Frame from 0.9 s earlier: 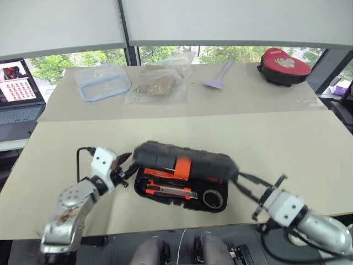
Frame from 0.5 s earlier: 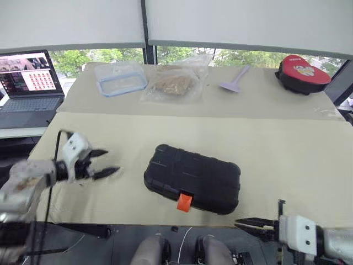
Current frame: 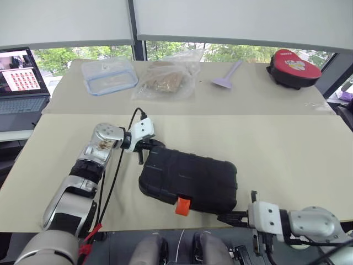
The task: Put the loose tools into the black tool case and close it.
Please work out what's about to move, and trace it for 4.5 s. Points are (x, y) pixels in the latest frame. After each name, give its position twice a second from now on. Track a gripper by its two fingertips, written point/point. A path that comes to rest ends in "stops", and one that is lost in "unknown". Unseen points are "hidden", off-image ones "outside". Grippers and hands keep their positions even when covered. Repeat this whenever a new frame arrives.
black tool case with orange latch: (189, 181) (195, 169) (195, 170) (197, 170) (199, 171) (199, 171) (200, 171) (197, 170) (195, 169) (192, 168)
left gripper: (165, 146)/(164, 148) (164, 153)/(163, 155) (192, 166)/(190, 168) (203, 171)/(202, 173) (206, 170)/(205, 172) (209, 169)/(208, 172) (210, 169)/(209, 171) (189, 167)/(188, 174) (163, 165)/(161, 178) (136, 162)/(135, 182)
right gripper: (217, 217)/(217, 219) (236, 172)/(236, 173) (229, 181)/(229, 182) (218, 190)/(218, 192) (215, 186)/(216, 188) (218, 182)/(218, 184) (218, 198)/(218, 200) (235, 194)/(234, 201) (255, 185)/(252, 198) (275, 176)/(271, 195)

